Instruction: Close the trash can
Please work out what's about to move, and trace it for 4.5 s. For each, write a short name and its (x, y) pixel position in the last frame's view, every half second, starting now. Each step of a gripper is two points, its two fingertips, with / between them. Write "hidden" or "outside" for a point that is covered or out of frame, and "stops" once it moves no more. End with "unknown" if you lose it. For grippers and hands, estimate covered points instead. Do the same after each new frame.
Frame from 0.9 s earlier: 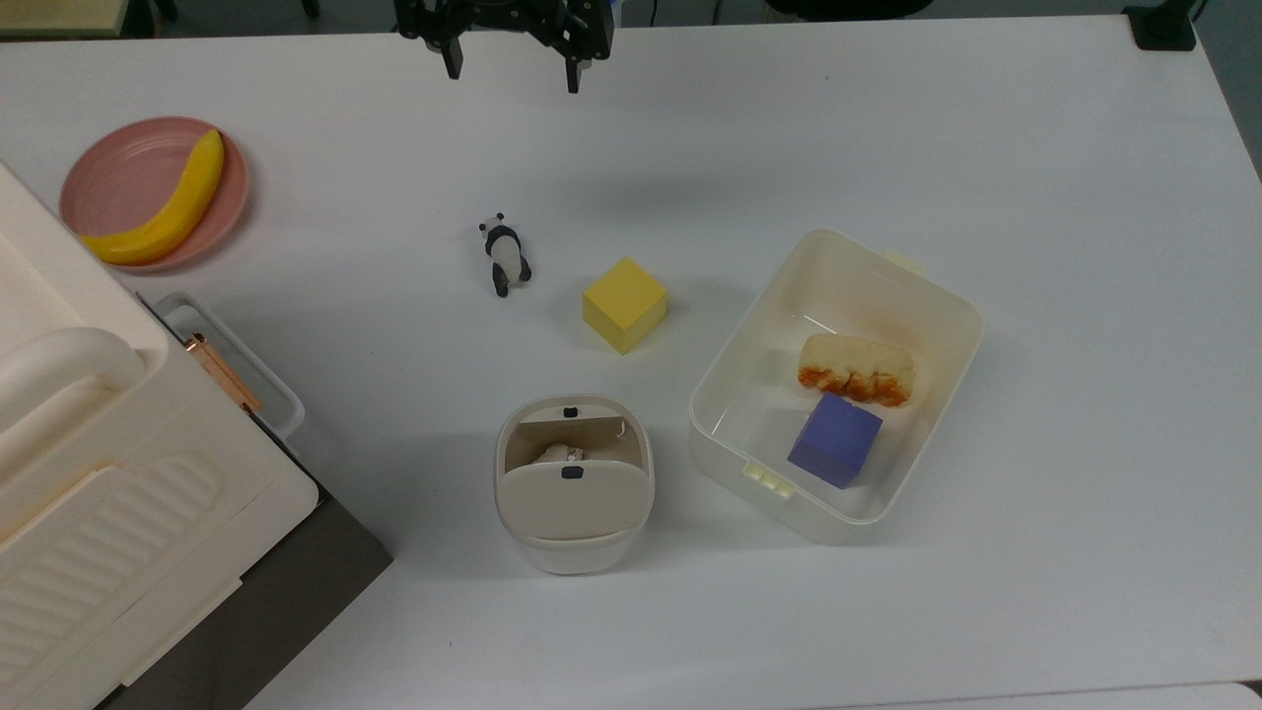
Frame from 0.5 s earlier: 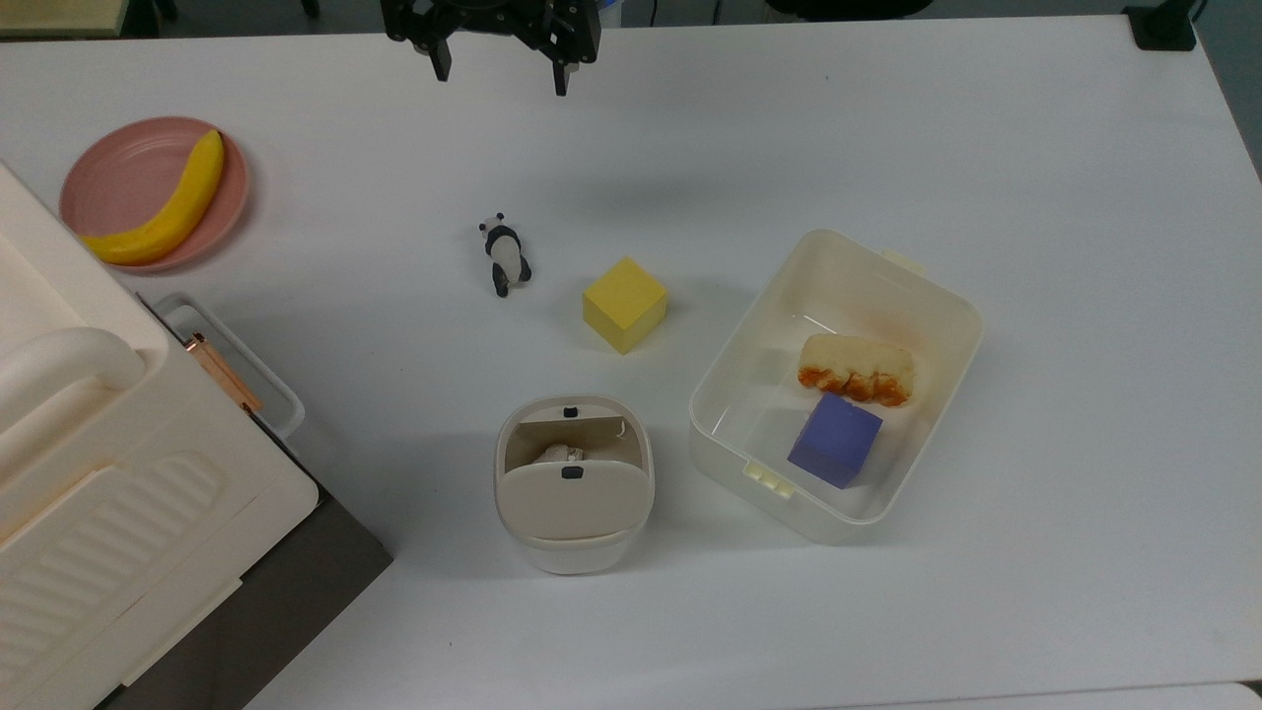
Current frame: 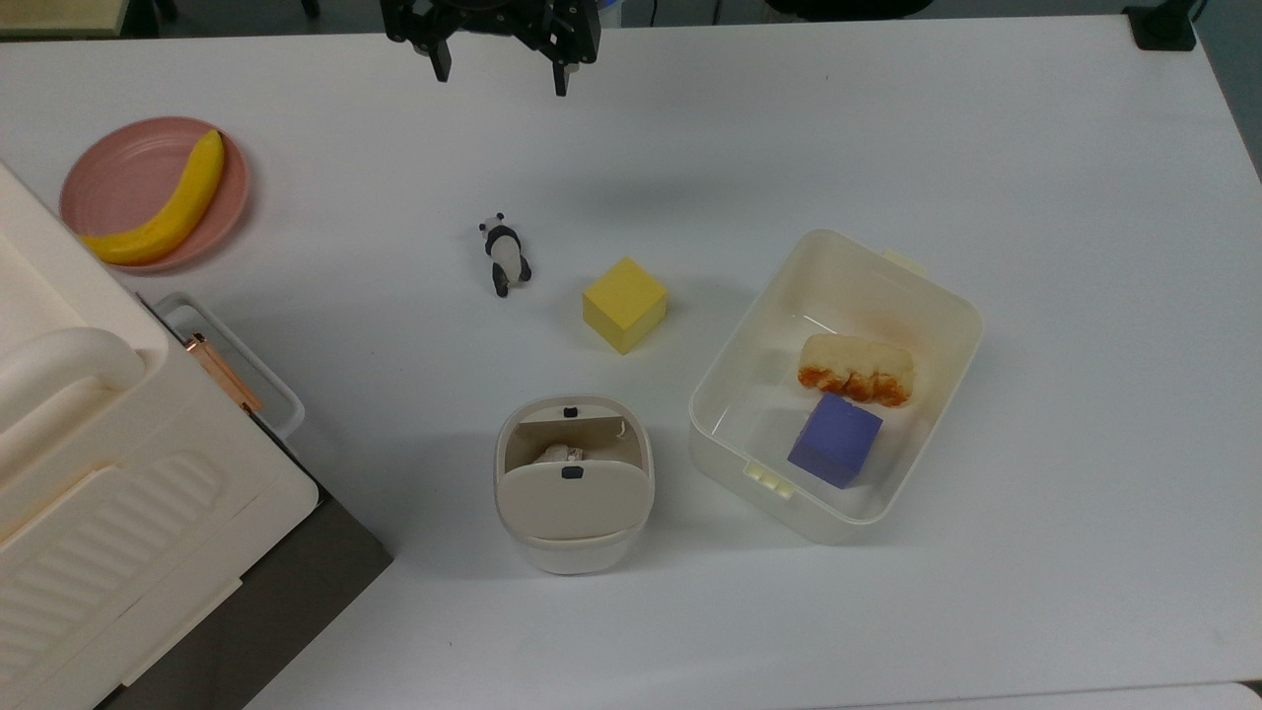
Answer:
gripper: (452, 76)/(559, 89) (470, 90)/(554, 98) (530, 182)/(531, 182) (555, 352)/(556, 352) (557, 478)/(559, 478) (564, 463)/(565, 463) (577, 425)/(578, 425) (579, 423)/(580, 423) (536, 288)/(598, 291) (493, 87)/(602, 91)

